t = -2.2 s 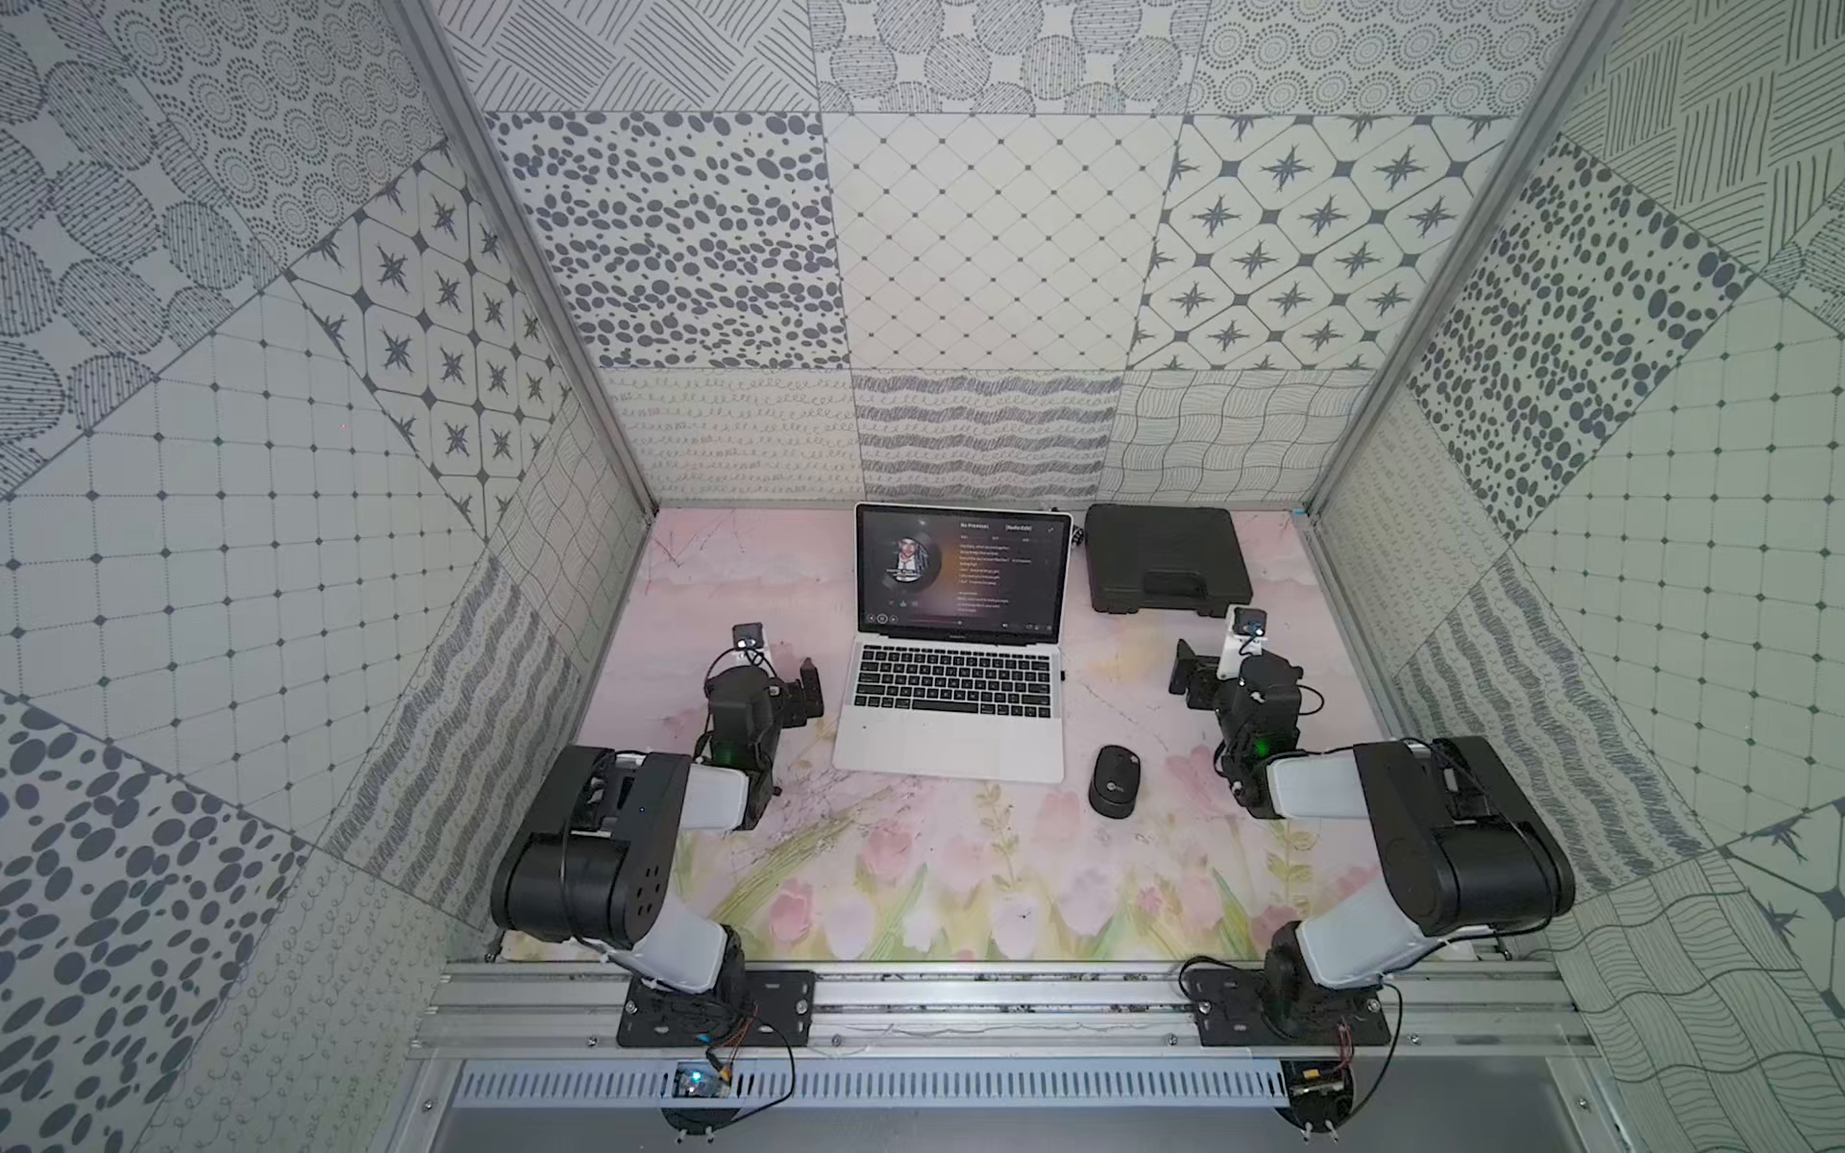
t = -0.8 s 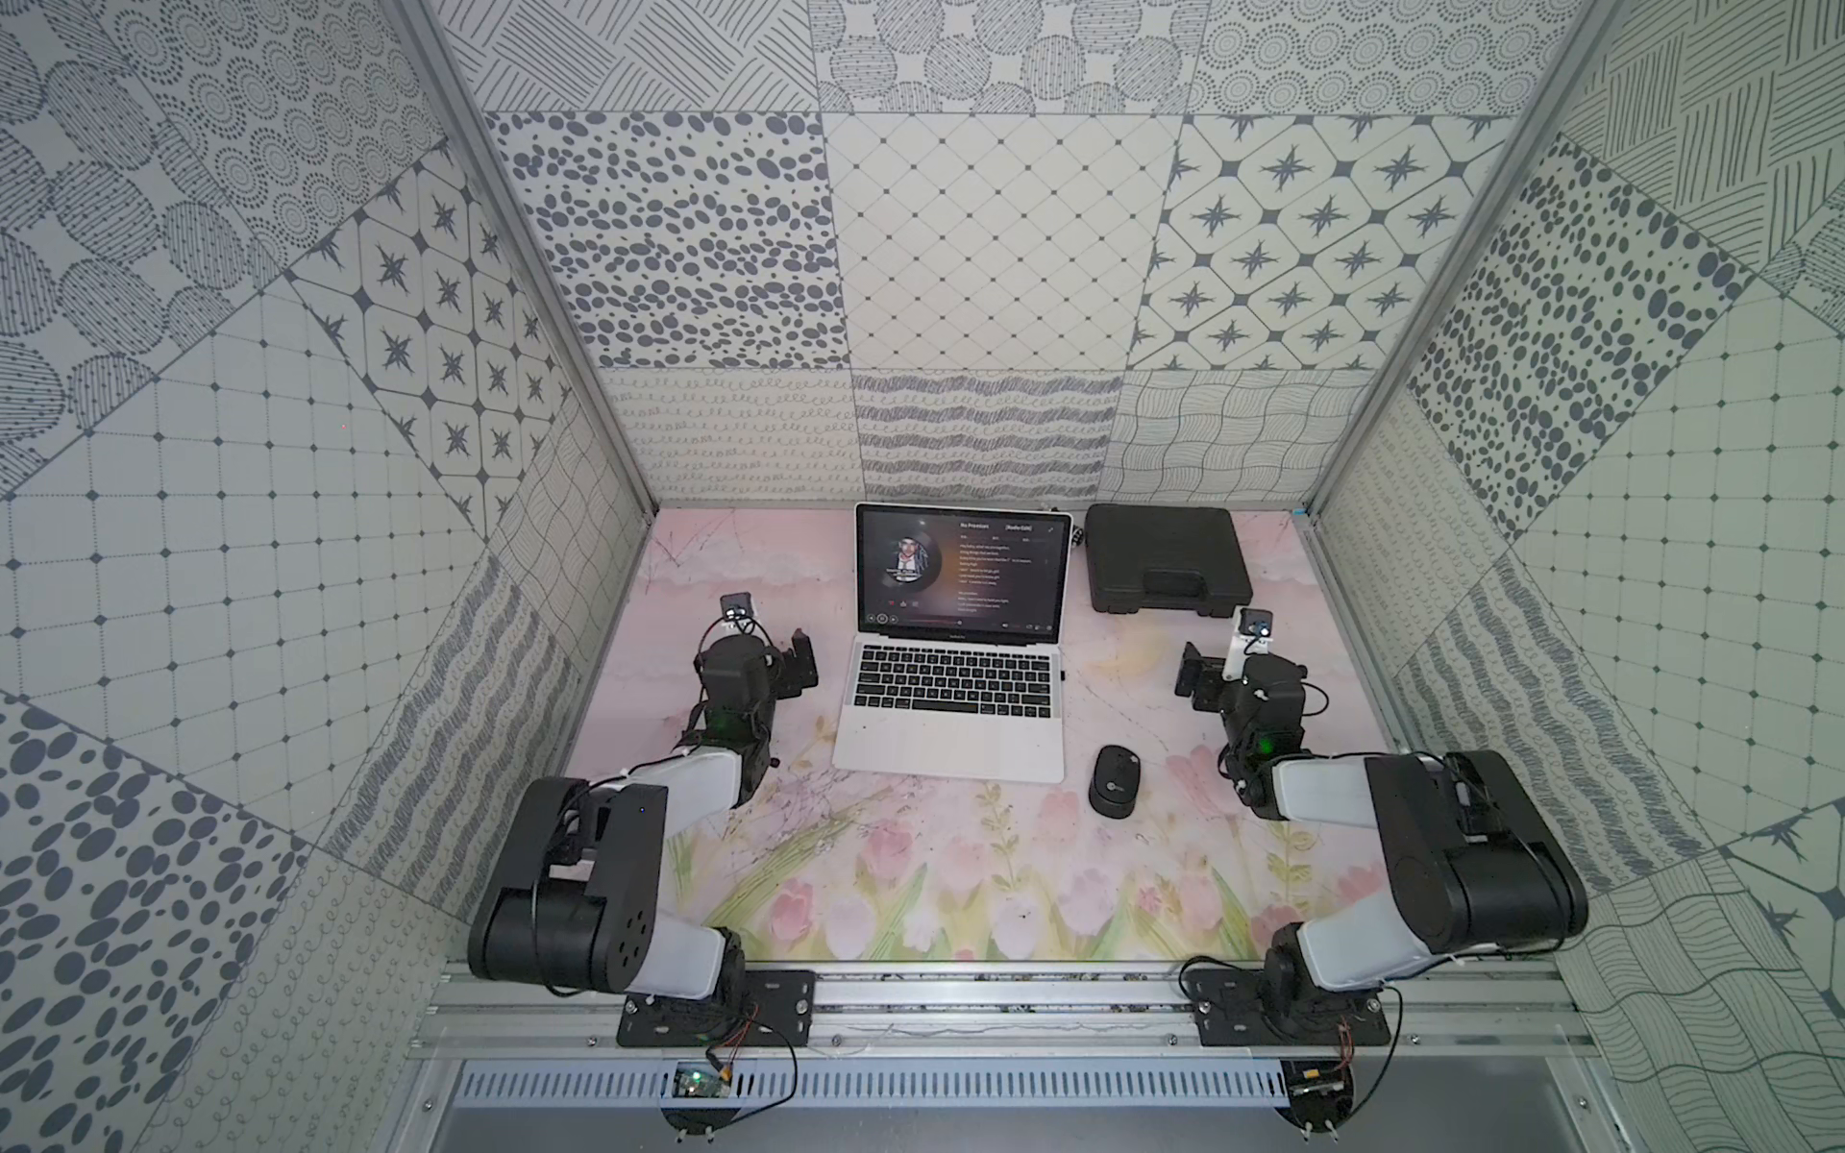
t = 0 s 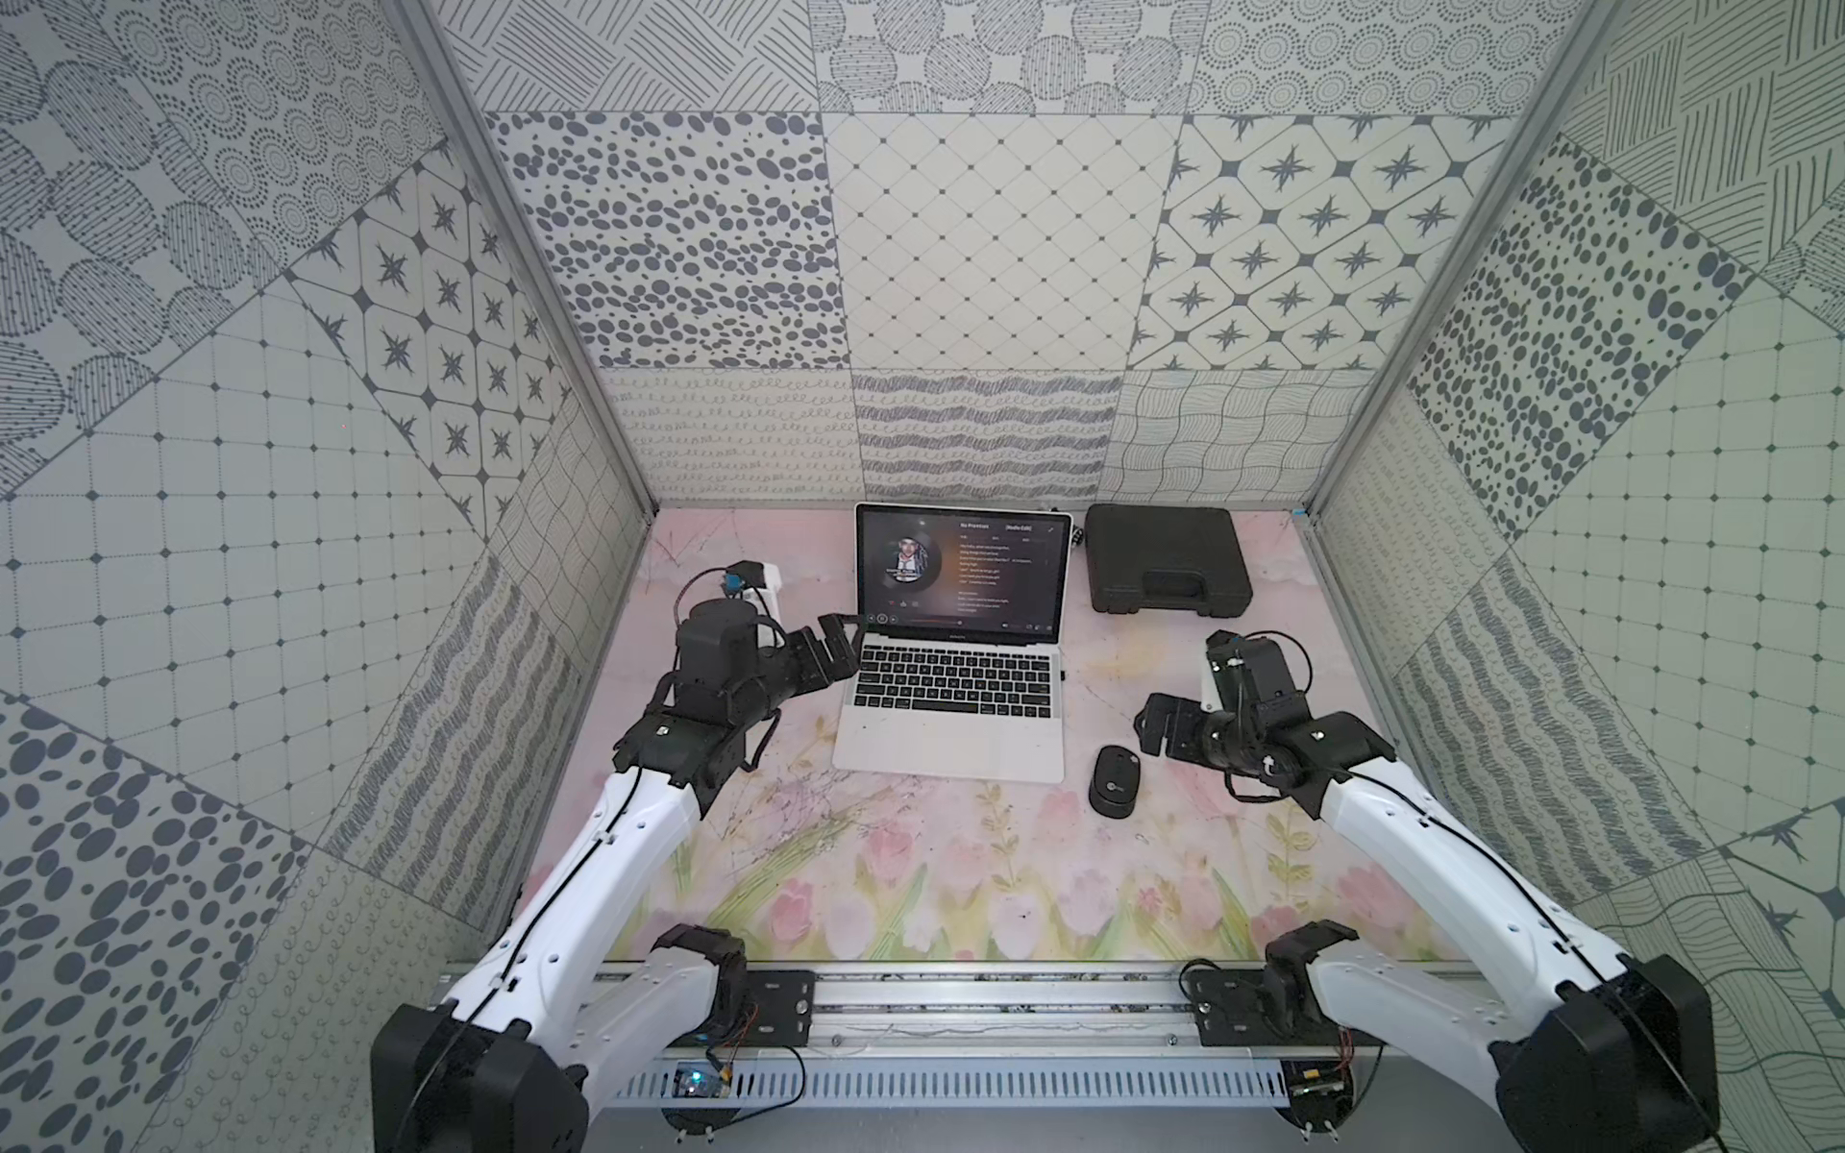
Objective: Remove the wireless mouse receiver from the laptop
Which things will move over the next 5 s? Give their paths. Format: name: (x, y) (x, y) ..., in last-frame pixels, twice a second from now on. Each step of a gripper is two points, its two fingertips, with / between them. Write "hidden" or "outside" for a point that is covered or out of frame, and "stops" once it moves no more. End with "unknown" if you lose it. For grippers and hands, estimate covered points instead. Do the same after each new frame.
black wireless mouse: (1113, 781) (1113, 781) (1113, 781) (1113, 781) hidden (1038, 719) (995, 741) (984, 766) (978, 786) (986, 760) (997, 711)
robot's left gripper: (798, 637)/(858, 620) (876, 715)/(931, 712) (891, 737)/(946, 738) (893, 739)/(948, 743) (894, 739)/(948, 744) (920, 722)/(966, 744) (930, 701)/(953, 781) (946, 718)/(941, 788) (953, 757)/(946, 792) (954, 774)/(950, 791) (969, 696)/(972, 702)
robot's right gripper: (1138, 720)/(1206, 736) (1079, 730)/(1147, 731) (1086, 796)/(1156, 800) (1080, 783)/(1138, 792) (1085, 786)/(1132, 794) (1012, 717)/(1040, 730) (992, 723)/(994, 743) (982, 770)/(982, 788) (972, 781)/(972, 800) (975, 739)/(980, 770) (1037, 709)/(1076, 700)

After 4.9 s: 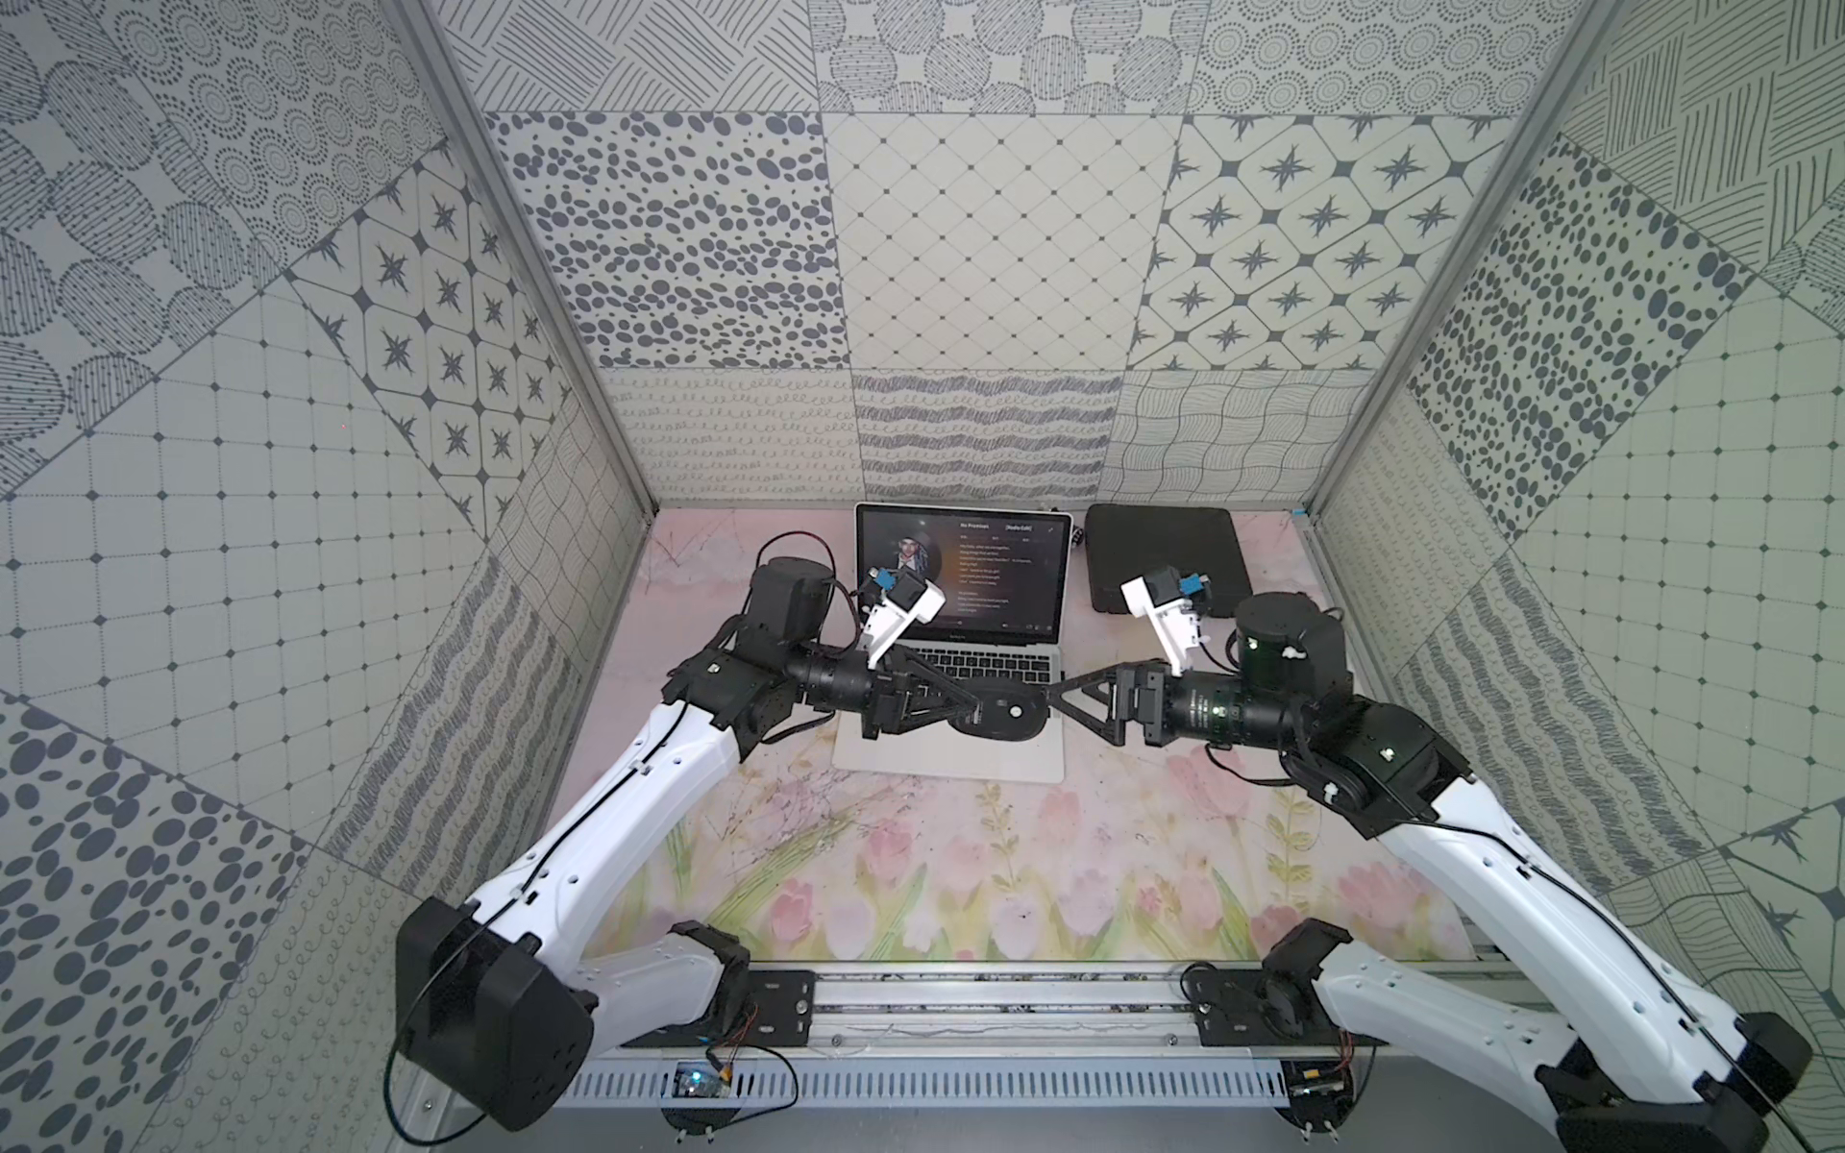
black wireless mouse: (997, 712) (996, 710) (999, 712) (1001, 711) (1003, 709) (1003, 709) (1003, 709) (1001, 709) (974, 715) (971, 828) (981, 862)
black mouse battery cover: (1032, 712) (1029, 713) (1033, 715) (1037, 713) (1041, 709) (1042, 709) (1044, 709) (1049, 708) (1094, 702) (1181, 758) (1186, 758)
robot's left gripper: (968, 697)/(970, 705) (969, 701)/(973, 702) (969, 704)/(973, 704) (973, 705)/(977, 704) (977, 701)/(979, 699) (976, 699)/(979, 697) (976, 701)/(978, 699) (972, 703)/(975, 700) (948, 702)/(953, 698) (945, 827)/(952, 822) (960, 854)/(967, 850)
robot's right gripper: (1045, 694)/(1080, 688) (1011, 727)/(1049, 718) (1007, 722)/(1028, 718) (1000, 708)/(1035, 703) (1027, 698)/(1046, 700) (1032, 708)/(1047, 711) (1039, 710)/(1048, 711) (1054, 705)/(1054, 705) (1092, 701)/(1093, 701) (1151, 743)/(1154, 743) (1173, 758)/(1175, 757)

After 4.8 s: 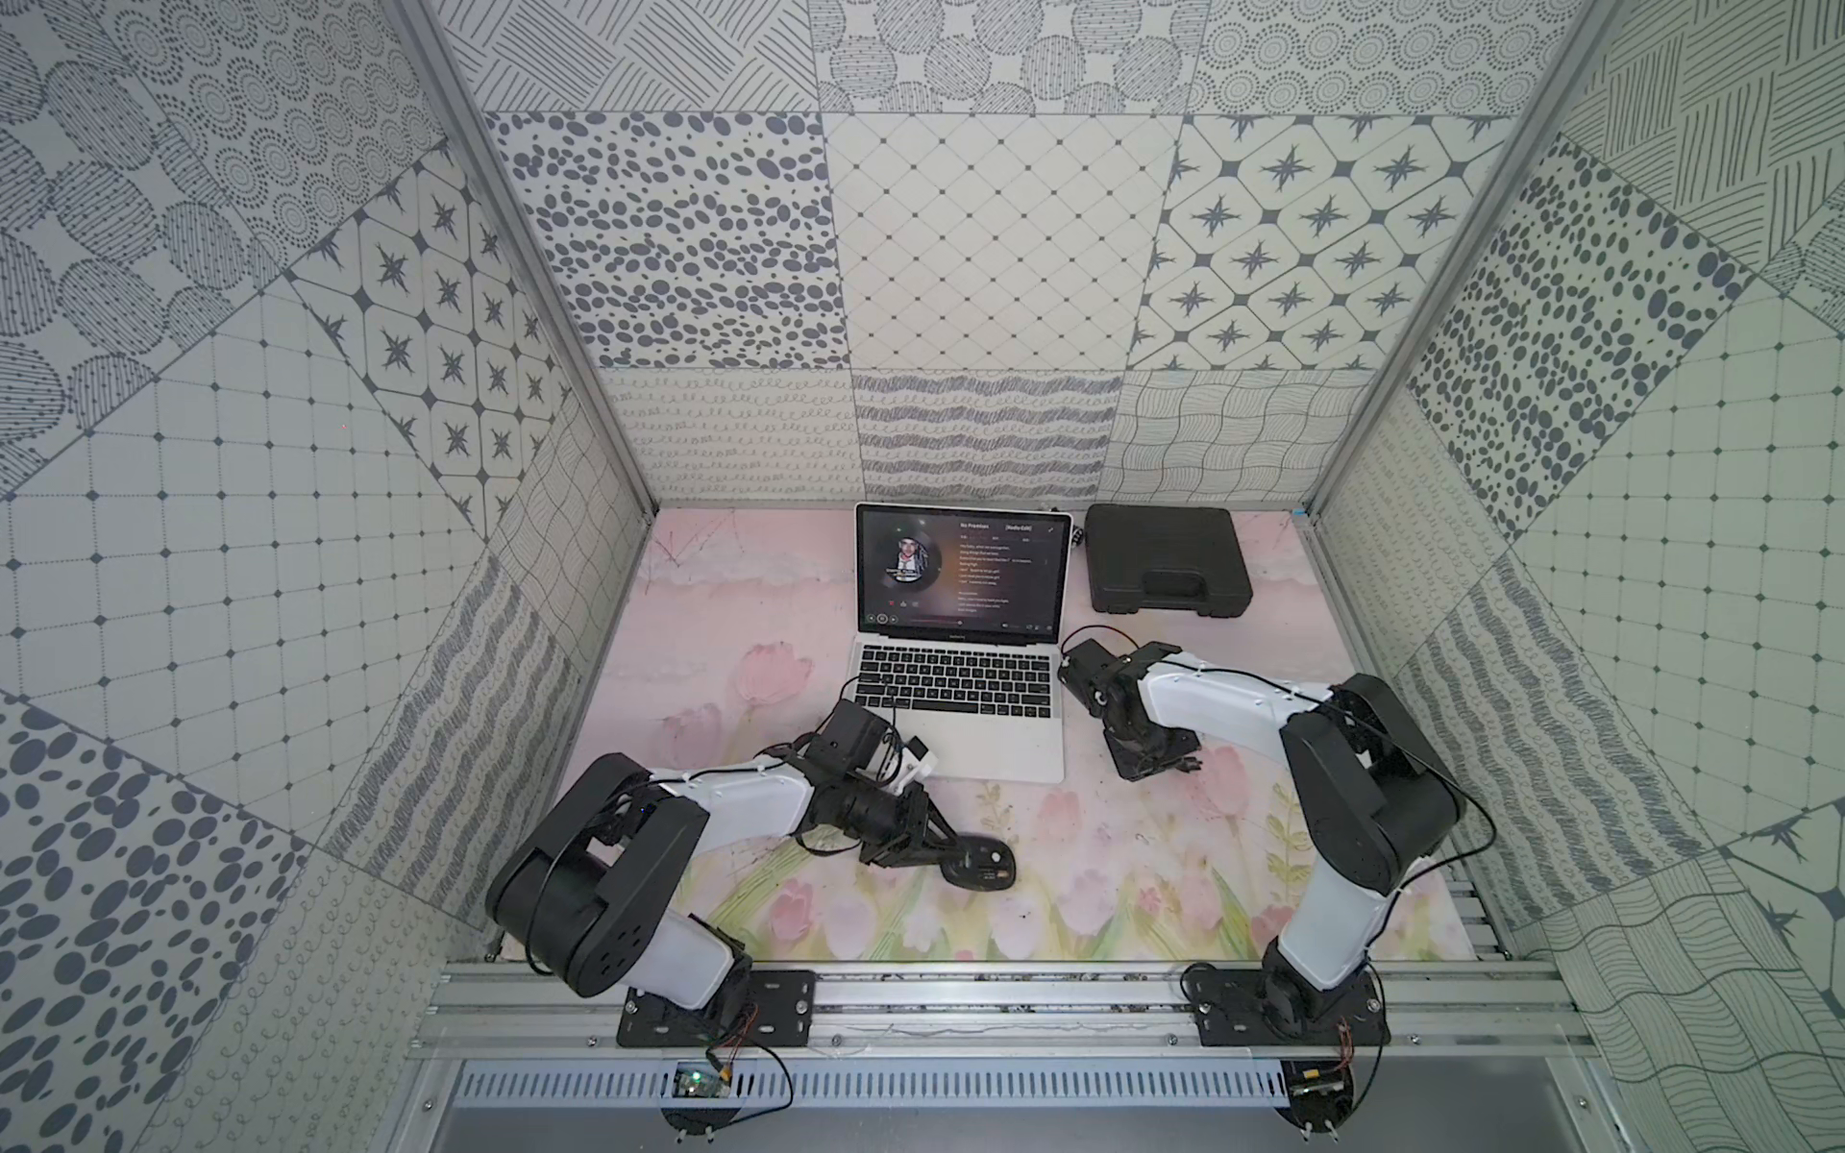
robot's left gripper: (952, 853)/(960, 849) (959, 852)/(969, 847) (932, 845)/(976, 824) (879, 760)/(932, 744) (852, 671)/(900, 658) (844, 689)/(884, 678) (842, 684)/(874, 677) stops
robot's right gripper: (1167, 756)/(1170, 755) (1169, 758)/(1174, 755) (1154, 760)/(1181, 747) (1086, 699)/(1125, 690) (1068, 712)/(1108, 686) (1092, 708)/(1125, 675) (1098, 701)/(1117, 665) (1085, 703)/(1094, 661) (1081, 698)/(1082, 656) (1066, 692)/(1065, 657) (1064, 685)/(1064, 658)

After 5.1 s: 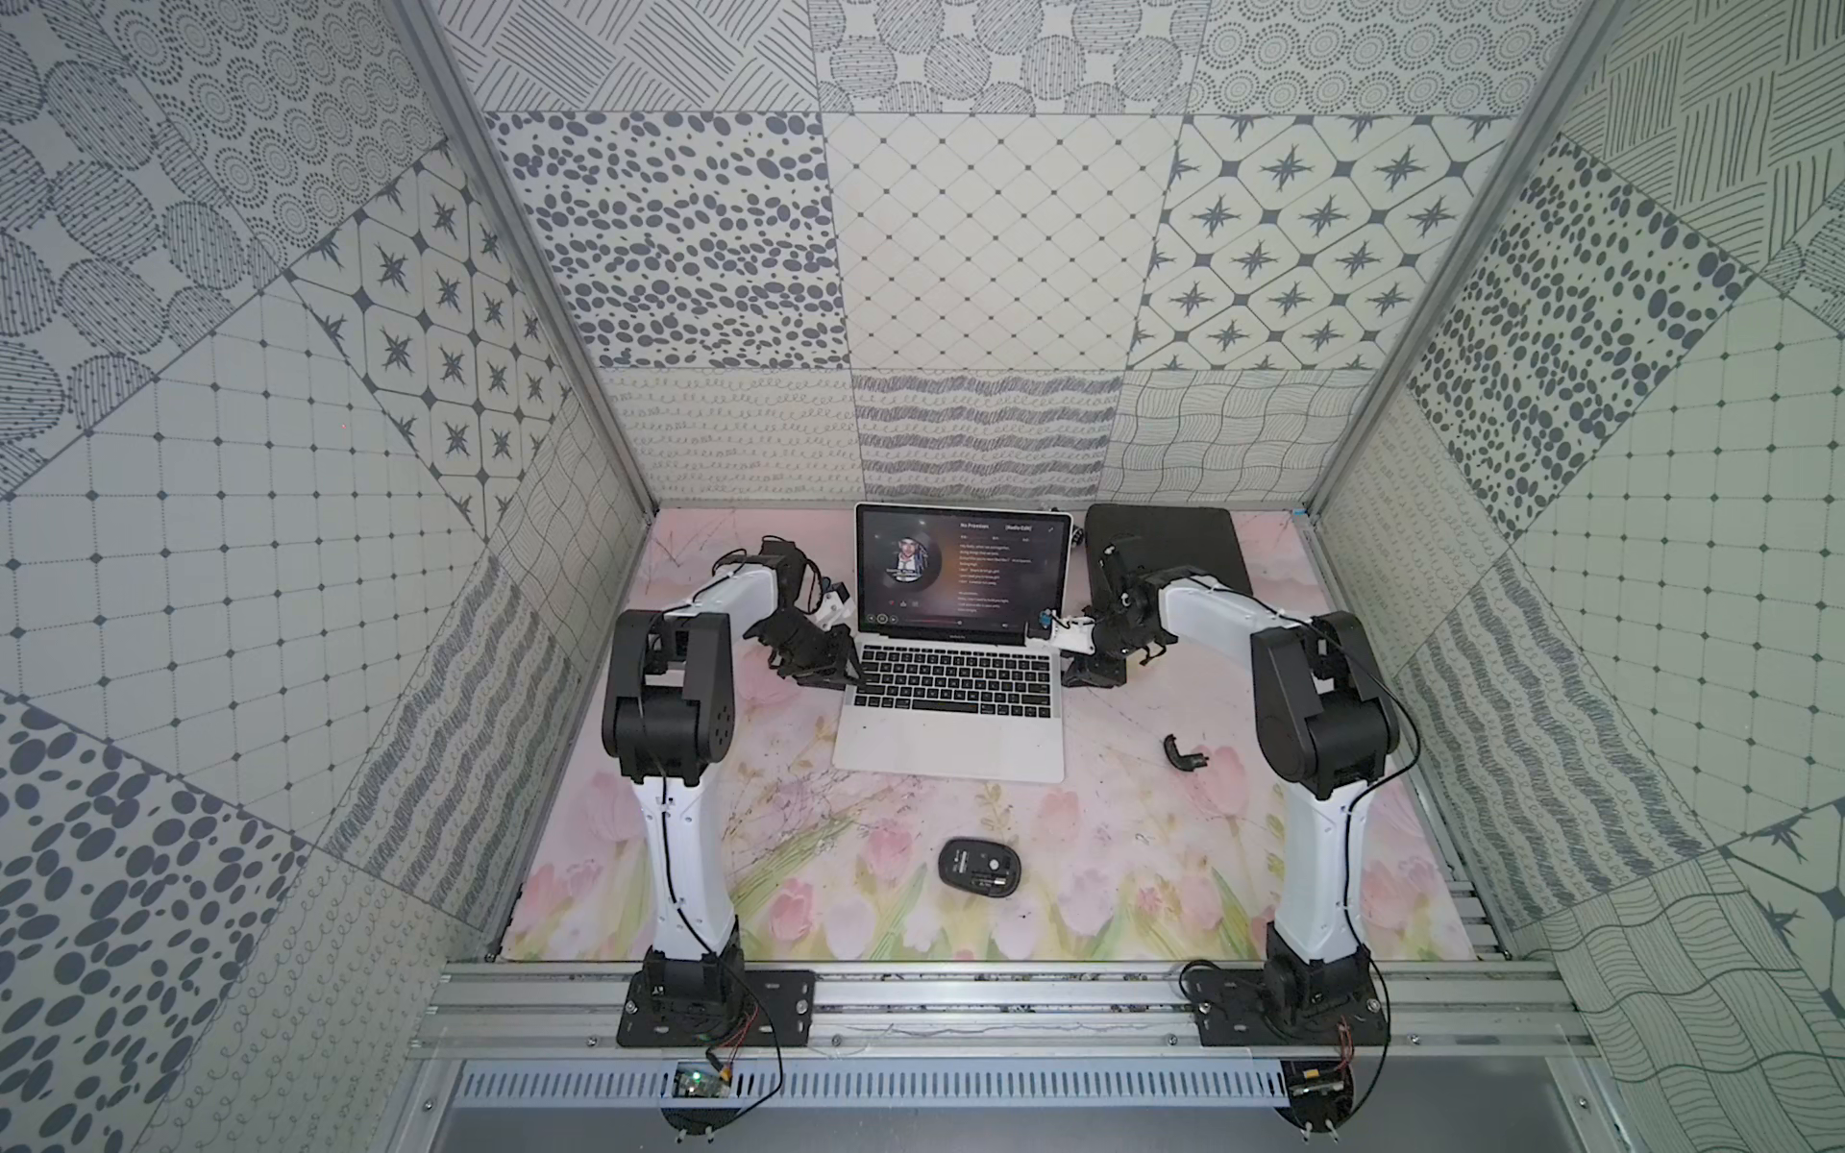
robot's left gripper: (848, 684)/(863, 682) (847, 684)/(863, 682) (847, 684)/(863, 682) (847, 685)/(862, 683) (839, 681)/(861, 679) (823, 639)/(874, 624) (919, 676)/(950, 654) (955, 740)/(976, 736) (969, 750)/(984, 749) stops
robot's right gripper: (1064, 685)/(1064, 658) (1065, 690)/(1065, 665) (1065, 683)/(1065, 674) (1073, 683)/(1073, 674) (1100, 683)/(1101, 674) (1095, 661)/(1096, 651) (1028, 724)/(1029, 710) (1019, 755)/(1020, 741) (1002, 753)/(1003, 738) stops

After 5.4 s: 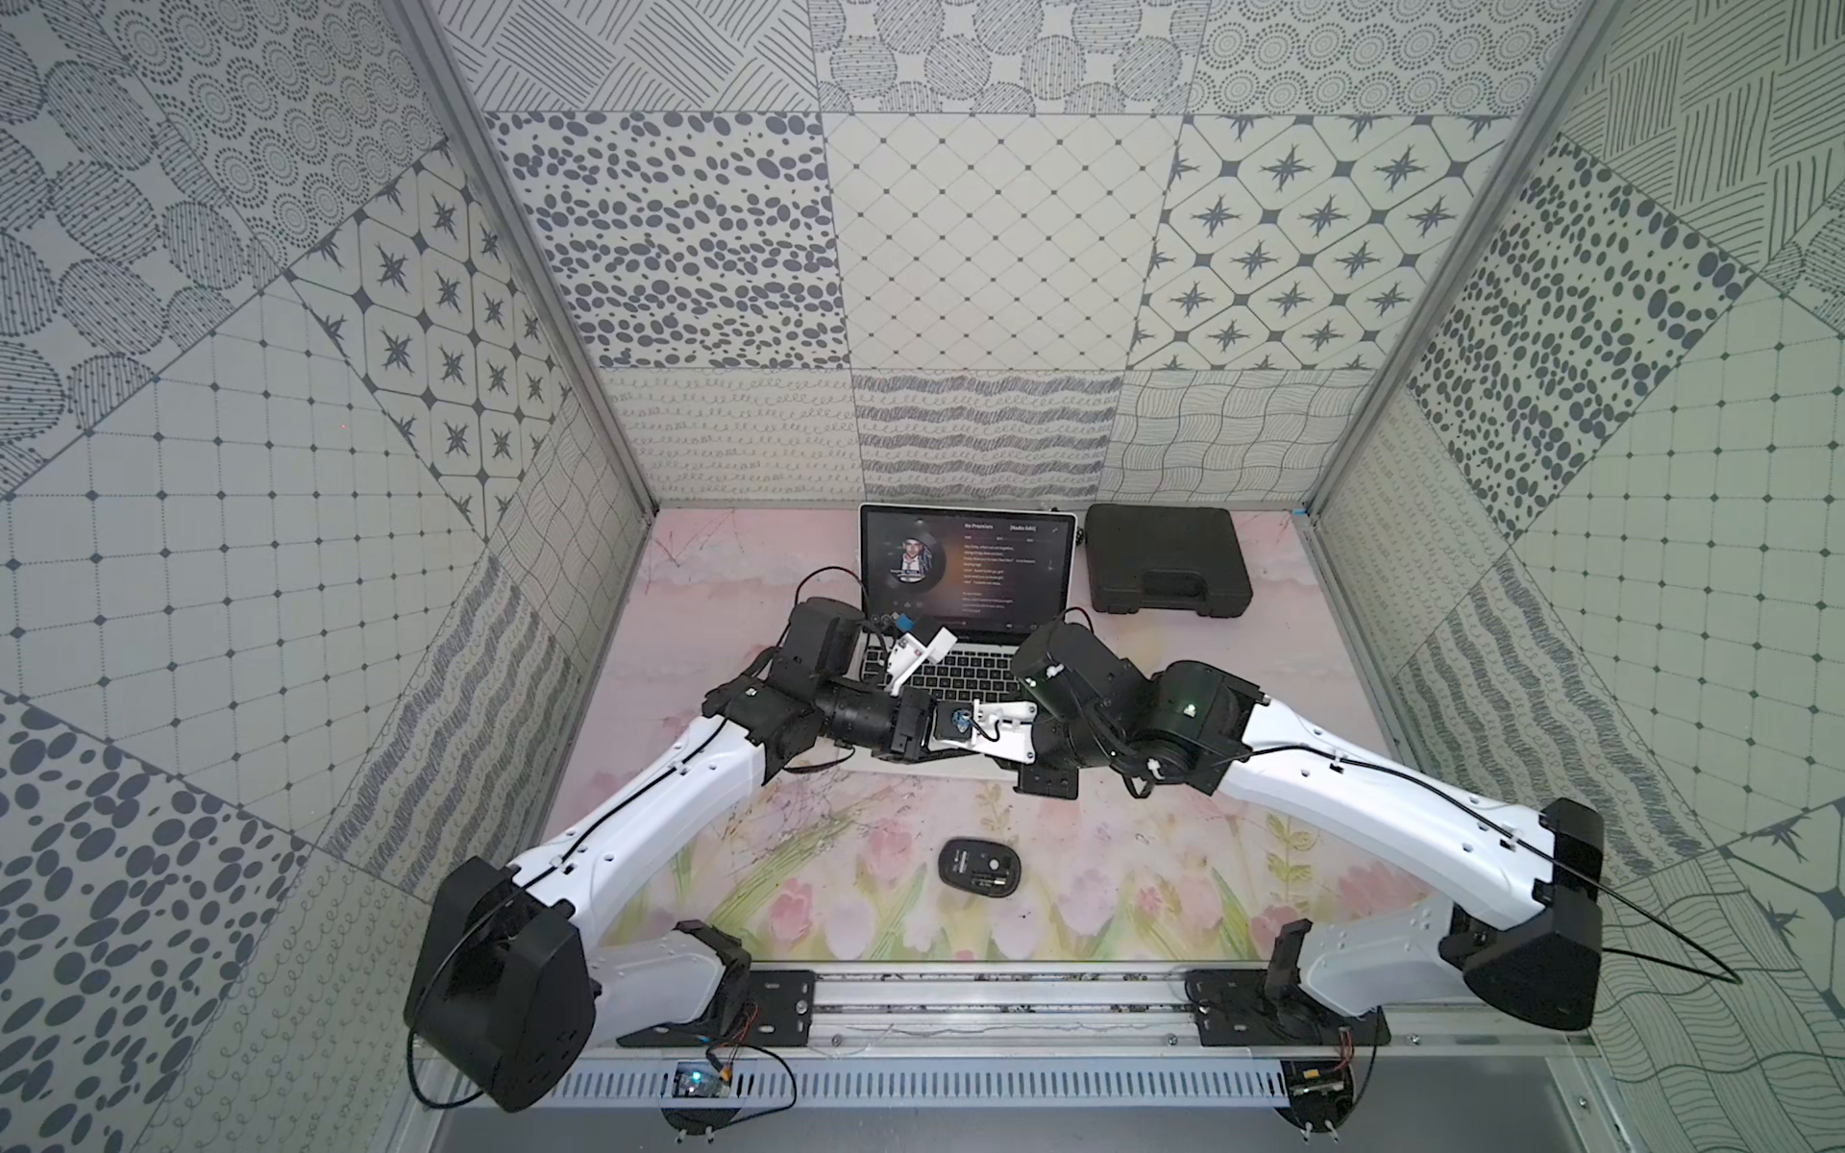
small USB receiver: hidden hidden (986, 741) (986, 749) (980, 758) (976, 766) (973, 770) (972, 770) (969, 770) (1000, 738) (1036, 781)
robot's left gripper: (979, 744)/(981, 744) (978, 744)/(979, 744) (975, 739)/(976, 739) (973, 750)/(974, 752) (970, 755)/(970, 758) (969, 768)/(969, 772) (968, 772)/(968, 776) (967, 773)/(967, 776) (967, 774)/(966, 777) (958, 723)/(961, 814) (925, 710)/(962, 755)
robot's right gripper: (989, 756)/(990, 740) (988, 757)/(990, 737) (1012, 752)/(1050, 671) (1025, 684)/(1046, 707) (995, 715)/(999, 752) (978, 752)/(983, 780) (973, 754)/(977, 776) (971, 760)/(974, 776) (969, 763)/(971, 774) (1000, 735)/(1002, 745) (1042, 780)/(1049, 786)

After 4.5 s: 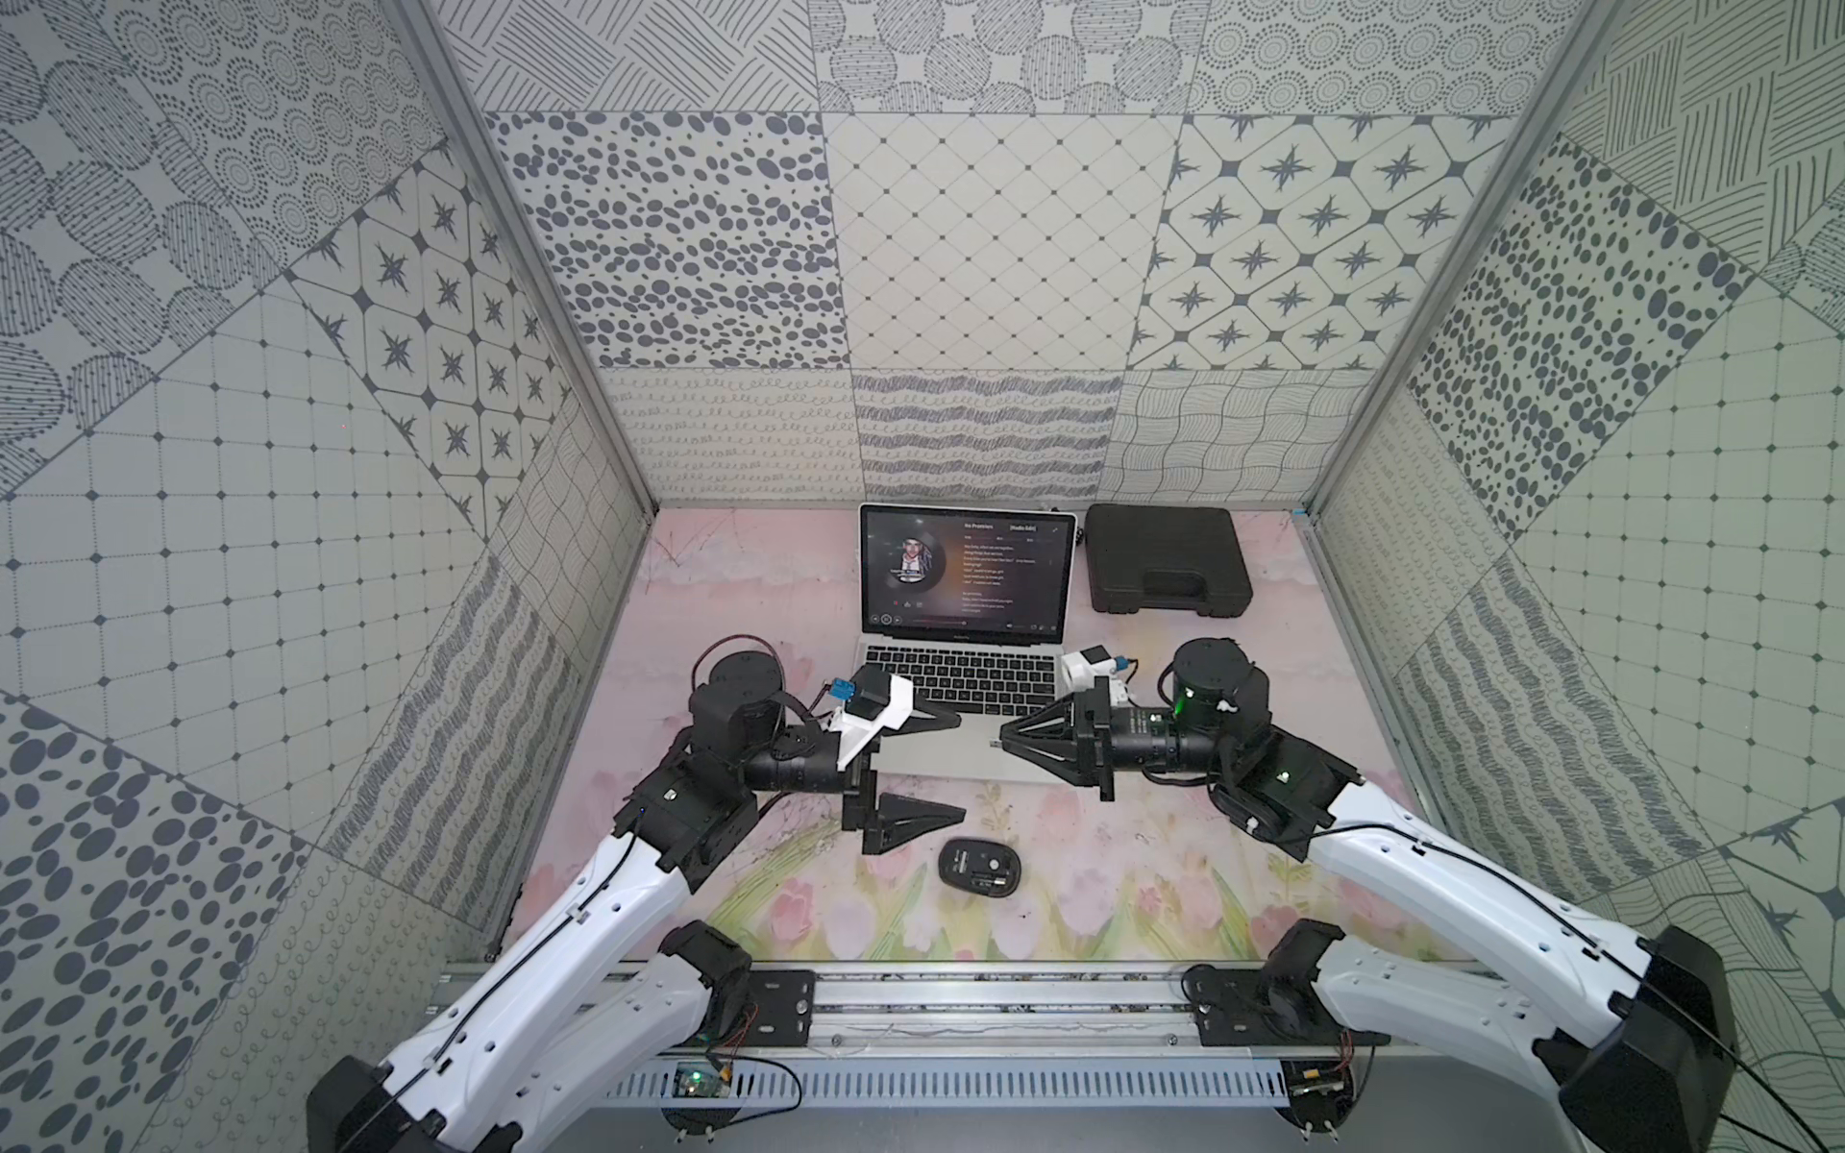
small USB receiver: (1000, 738) (1036, 781) (1057, 810) stops
robot's left gripper: (958, 723)/(961, 814) (925, 710)/(962, 755) (903, 798)/(950, 805) (896, 826)/(950, 814) (907, 833)/(961, 822) (922, 768)/(975, 783) (929, 769)/(963, 833) (909, 820)/(969, 805) (902, 838)/(948, 779) (892, 778)/(948, 817) (915, 817)/(917, 900)
robot's right gripper: (1000, 735)/(1002, 745) (1042, 780)/(1049, 786) (1064, 809)/(1074, 807) (1060, 820)/(1067, 811) (1057, 826)/(1063, 816) stops

